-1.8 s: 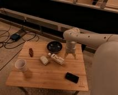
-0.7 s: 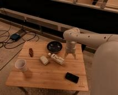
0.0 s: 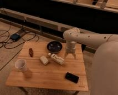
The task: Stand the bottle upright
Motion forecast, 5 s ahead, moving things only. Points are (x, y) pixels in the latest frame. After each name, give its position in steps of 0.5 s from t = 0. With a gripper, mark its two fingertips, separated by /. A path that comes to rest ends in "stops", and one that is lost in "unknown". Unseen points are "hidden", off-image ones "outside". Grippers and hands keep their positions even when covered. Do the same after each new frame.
robot's right gripper: (64, 58)/(74, 58) (63, 58)/(73, 58) (59, 58)/(68, 55) (55, 59)/(63, 54) (53, 60)/(60, 55) (53, 61)/(60, 56) (53, 62)/(59, 57) (52, 63)/(58, 57) (53, 61)/(57, 58) (55, 59)/(55, 59) (58, 57)/(58, 57)

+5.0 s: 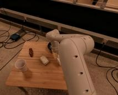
clear plastic bottle with white label: (57, 57) (61, 53) (63, 49) (62, 47) (62, 47) (64, 47) (64, 48) (64, 48) (65, 47) (66, 46) (66, 48)
robot's right gripper: (58, 57)/(58, 57) (61, 53)/(61, 53) (62, 49)/(62, 49) (61, 48)/(62, 48) (62, 48)/(62, 48) (63, 48)/(63, 48) (64, 49)/(64, 49) (63, 49)/(64, 49) (64, 47)/(64, 47) (65, 47)/(65, 46) (65, 49)/(65, 48)

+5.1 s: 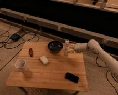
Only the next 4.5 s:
clear plastic bottle with white label: (66, 48) (65, 52) (64, 52) (64, 52) (65, 52) (65, 52) (65, 52) stops
robot's right gripper: (65, 49)/(65, 49) (64, 52)/(64, 51) (63, 53)/(63, 52) (63, 52)/(64, 52) (63, 53)/(64, 50) (62, 56)/(66, 49) (63, 56)/(67, 49) (63, 57)/(68, 49) (65, 57)/(69, 49) (66, 57)/(70, 48)

